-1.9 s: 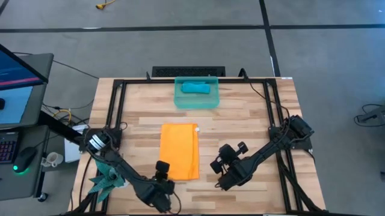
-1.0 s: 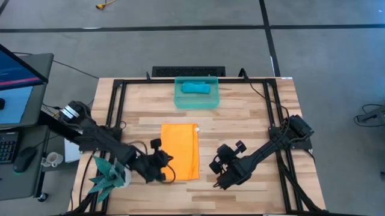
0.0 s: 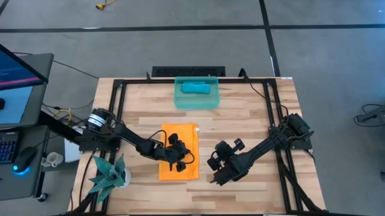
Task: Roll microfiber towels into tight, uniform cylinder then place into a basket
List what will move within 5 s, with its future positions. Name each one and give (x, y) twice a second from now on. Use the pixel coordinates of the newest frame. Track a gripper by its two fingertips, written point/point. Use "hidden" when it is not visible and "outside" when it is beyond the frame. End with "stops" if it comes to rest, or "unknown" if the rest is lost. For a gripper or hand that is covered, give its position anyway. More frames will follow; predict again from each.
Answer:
orange microfiber towel: (179, 152) (185, 154) (192, 155) (192, 155) (192, 155) (192, 155) (192, 155) (192, 155) (193, 156) (195, 157) (196, 161)
robot's left gripper: (191, 151)/(191, 152) (199, 155)/(199, 155) (206, 157)/(206, 157) (193, 161)/(193, 162) (178, 183)/(178, 183) (175, 187)/(174, 193) (175, 181)/(174, 188) (176, 179)/(174, 186) (175, 176)/(174, 183) (175, 179)/(175, 179) (172, 181)/(172, 181)
robot's right gripper: (218, 146)/(219, 145) (218, 146)/(219, 146) (221, 149)/(222, 148) (224, 159)/(225, 158) (208, 185)/(208, 183) (206, 192)/(205, 182) (202, 191)/(199, 180) (204, 188)/(202, 178) (205, 183)/(205, 174) (205, 179)/(205, 178) (205, 192)/(204, 191)

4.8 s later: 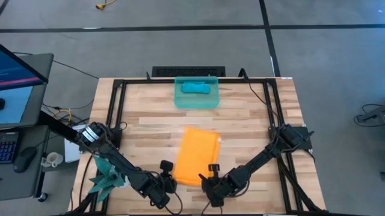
orange microfiber towel: (197, 158) (196, 165) (195, 172) (196, 170) stops
robot's left gripper: (174, 180)/(174, 180) (170, 187)/(170, 187) (173, 176)/(173, 176) (178, 158)/(178, 158) (178, 156)/(178, 156) (173, 152)/(174, 156) (181, 162)/(182, 165) (182, 169)/(182, 171) (178, 169)/(179, 172) (184, 170)/(184, 173) (182, 171)/(183, 173)
robot's right gripper: (206, 186)/(206, 185) (202, 201)/(202, 200) (205, 189)/(205, 189) (209, 169)/(209, 169) (210, 165)/(210, 165) (210, 163)/(210, 163) (210, 163)/(210, 162) (210, 164)/(210, 163) (210, 164)/(211, 164) (210, 165)/(213, 161) (215, 162)/(218, 157)

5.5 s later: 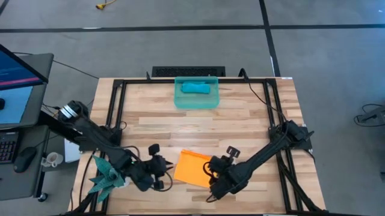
orange microfiber towel: (197, 169) (197, 169) (197, 169) (197, 169) (197, 165) (199, 152) (200, 149) (200, 150) (200, 150) (198, 150) (190, 152)
robot's left gripper: (173, 164)/(174, 166) (171, 165)/(172, 167) (170, 166)/(170, 169) (170, 166)/(170, 168) (170, 166)/(170, 168) (170, 166)/(170, 168) (172, 162)/(172, 164) (186, 158)/(186, 160) (193, 159)/(193, 161) (188, 159)/(188, 161) (177, 161)/(177, 163)
robot's right gripper: (217, 162)/(219, 159) (186, 167)/(187, 165) (183, 161)/(183, 160) (188, 159)/(188, 159) (192, 155)/(192, 154) (204, 137)/(204, 137) (203, 138)/(203, 138) (206, 148)/(207, 148) (209, 147)/(210, 147) stops

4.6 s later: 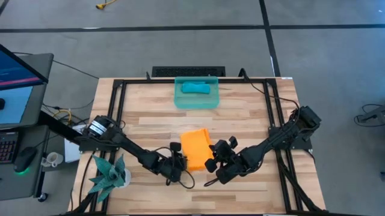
orange microfiber towel: (197, 150) (188, 153) stops
robot's left gripper: (186, 158)/(185, 160) (179, 163)/(178, 166) (180, 167)/(180, 169) (180, 170)/(180, 172) (170, 177)/(170, 179) (168, 179)/(167, 183) (174, 171)/(173, 178) (176, 169)/(175, 175) (177, 167)/(175, 173) (177, 169)/(175, 175) (179, 165)/(177, 171)
robot's right gripper: (209, 146)/(209, 146) (209, 147)/(209, 146) (209, 147)/(209, 146) (208, 148)/(209, 147) (202, 168)/(202, 167) (199, 181)/(197, 172) (195, 179)/(193, 169) (197, 176)/(196, 167) stops

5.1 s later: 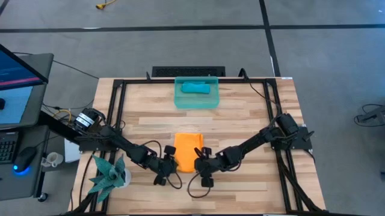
orange microfiber towel: (188, 153) (189, 159) (190, 164) (187, 161) (184, 155) (182, 155) (182, 154) (183, 152) (184, 151) stops
robot's left gripper: (179, 164)/(178, 169) (177, 171)/(177, 172) (176, 182)/(176, 182) (175, 178)/(175, 178) (175, 176)/(175, 176) (174, 175)/(174, 178) (177, 181)/(177, 185) (183, 173)/(183, 177) (177, 162)/(178, 166) (174, 161)/(175, 164) (173, 162)/(174, 165)
robot's right gripper: (197, 173)/(197, 167) (199, 177)/(199, 176) (197, 187)/(197, 187) (196, 172)/(197, 172) (194, 163)/(194, 163) (194, 162)/(194, 162) (194, 161)/(194, 161) (195, 162)/(195, 161) (195, 162)/(195, 161) (194, 164)/(195, 164) (193, 165)/(195, 163)

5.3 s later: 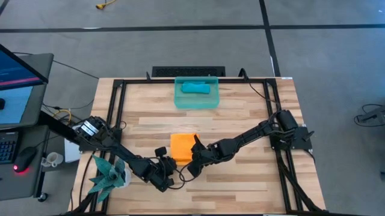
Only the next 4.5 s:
robot's left gripper: (173, 162)/(174, 165) (173, 162)/(174, 165) (173, 162)/(174, 166) (173, 162)/(174, 166) (173, 163)/(173, 166) (173, 163)/(173, 166) (173, 163)/(173, 166) (173, 163)/(173, 166) (170, 163)/(170, 167) (166, 168)/(166, 172)
robot's right gripper: (192, 165)/(196, 160) (197, 169)/(198, 161) (197, 180)/(194, 173) (195, 166)/(194, 159) (196, 166)/(195, 159) (198, 170)/(197, 163) (195, 164)/(194, 157) (196, 166)/(195, 159) (195, 163)/(195, 163) (191, 174)/(191, 173)

